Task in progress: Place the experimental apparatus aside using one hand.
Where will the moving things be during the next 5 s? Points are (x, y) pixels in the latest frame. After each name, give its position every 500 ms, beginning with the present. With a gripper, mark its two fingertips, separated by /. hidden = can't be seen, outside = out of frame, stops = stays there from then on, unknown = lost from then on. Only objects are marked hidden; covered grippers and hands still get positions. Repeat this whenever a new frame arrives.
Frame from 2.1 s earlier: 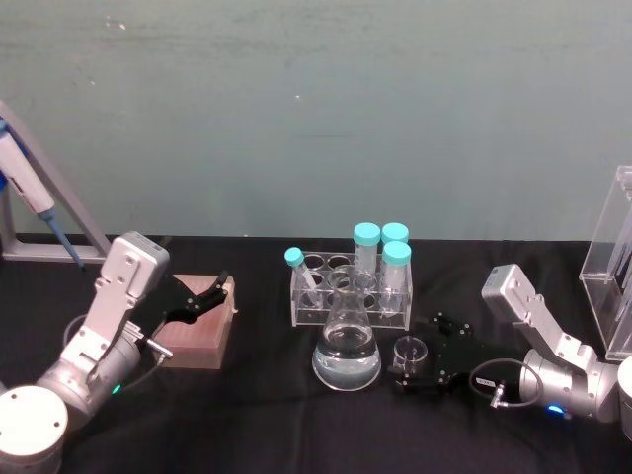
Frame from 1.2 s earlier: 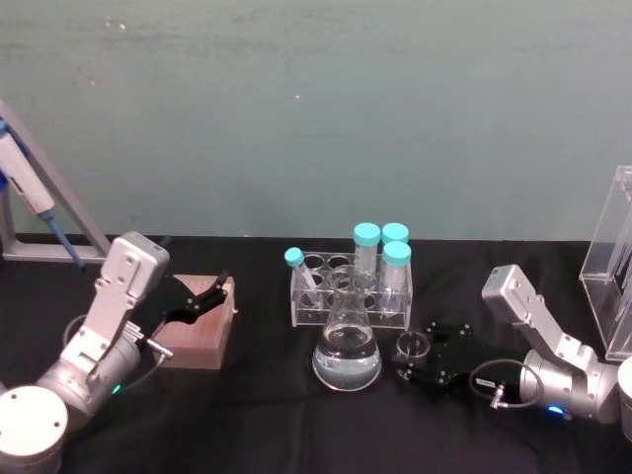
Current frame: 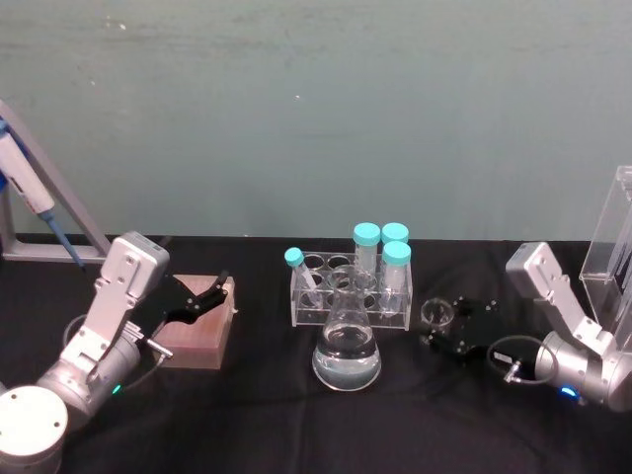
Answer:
small glass beaker: (434, 322) (470, 283) (497, 264) (516, 257) (519, 264) (532, 269) (542, 269) (554, 268) (553, 271) stops
robot's right gripper: (424, 327)/(439, 308) (460, 286)/(479, 271) (487, 263)/(509, 251) (507, 255)/(530, 246) (510, 261)/(535, 255) (523, 264)/(548, 260) (533, 264)/(559, 261) (544, 262)/(571, 260) (543, 265)/(569, 263) stops

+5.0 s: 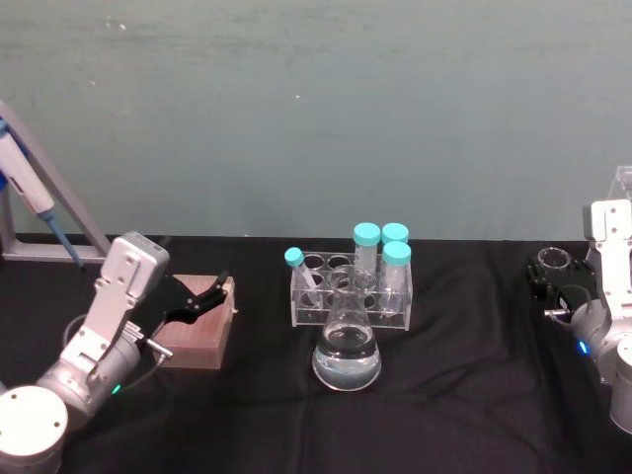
small glass beaker: (549, 271) (549, 271) (550, 282) stops
robot's right gripper: (539, 265)/(565, 262) (539, 265)/(565, 262) (532, 266)/(573, 261) (525, 267)/(581, 261) (525, 267)/(581, 261) (524, 241)/(583, 233) (495, 242)/(552, 225) (470, 267)/(522, 241) (443, 292)/(488, 259) (420, 307)/(457, 267) (406, 312)/(439, 267)

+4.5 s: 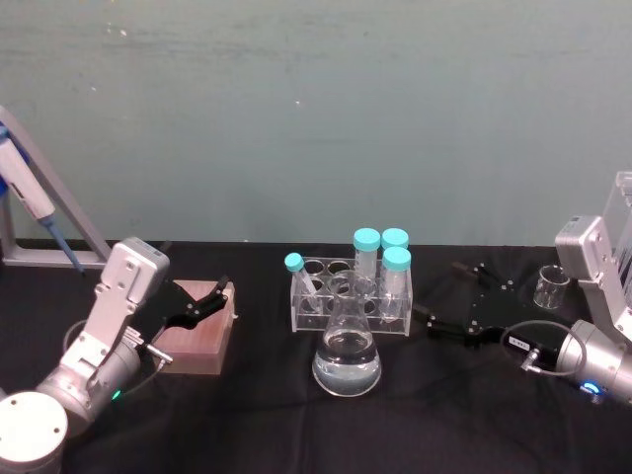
robot's right gripper: (420, 307)/(457, 267) (406, 312)/(439, 267) (394, 316)/(423, 271) (382, 323)/(408, 278) (366, 324)/(391, 277) (355, 322)/(379, 276) (348, 318)/(371, 273) (341, 318)/(364, 273) (335, 317)/(358, 273) (331, 319)/(355, 276) (328, 318)/(352, 276)

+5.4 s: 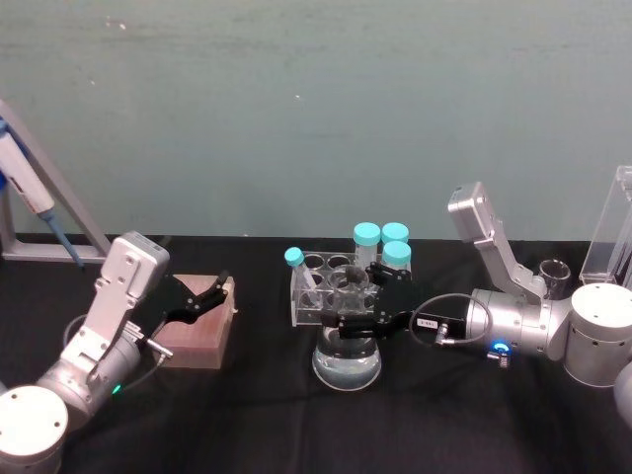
conical flask with clear liquid: (347, 335) (347, 335) (347, 335) (347, 334) (350, 330) (354, 326) (370, 322) (409, 315) (456, 301) (499, 286) (528, 286)
robot's right gripper: (326, 318)/(350, 276) (325, 317)/(349, 275) (326, 315)/(348, 276) (331, 306)/(343, 285) (331, 305)/(342, 286) (339, 291)/(350, 272) (358, 287)/(370, 269) (404, 280)/(418, 264) (452, 257)/(469, 244) (494, 248)/(513, 236) (523, 246)/(544, 236)

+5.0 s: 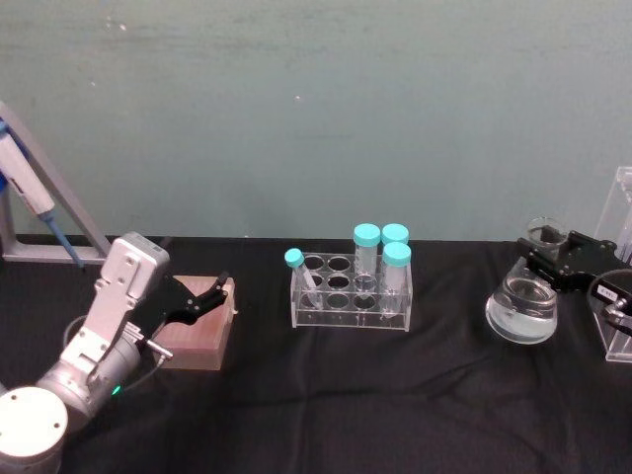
conical flask with clear liquid: (528, 286) (520, 297) (527, 298) (542, 299) (561, 299) (575, 302) (568, 306) (563, 308) stops
robot's right gripper: (523, 246)/(544, 236) (520, 253)/(542, 244) (526, 247)/(552, 240) (535, 254)/(563, 248) (566, 252)/(595, 247) (571, 254)/(600, 250) (564, 258)/(592, 254) (559, 261)/(587, 258) (554, 261)/(582, 257) stops

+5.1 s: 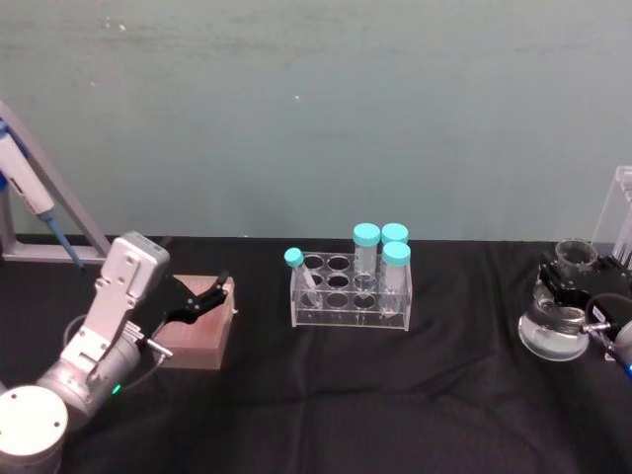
robot's right gripper: (550, 261)/(586, 256) (538, 264)/(599, 255) (538, 264)/(599, 255) (542, 261)/(604, 252) (542, 250)/(606, 236) (534, 238)/(598, 218) (522, 248)/(582, 220) (537, 278)/(594, 247) (554, 303)/(608, 272) (554, 311)/(607, 280) (554, 310)/(607, 279)

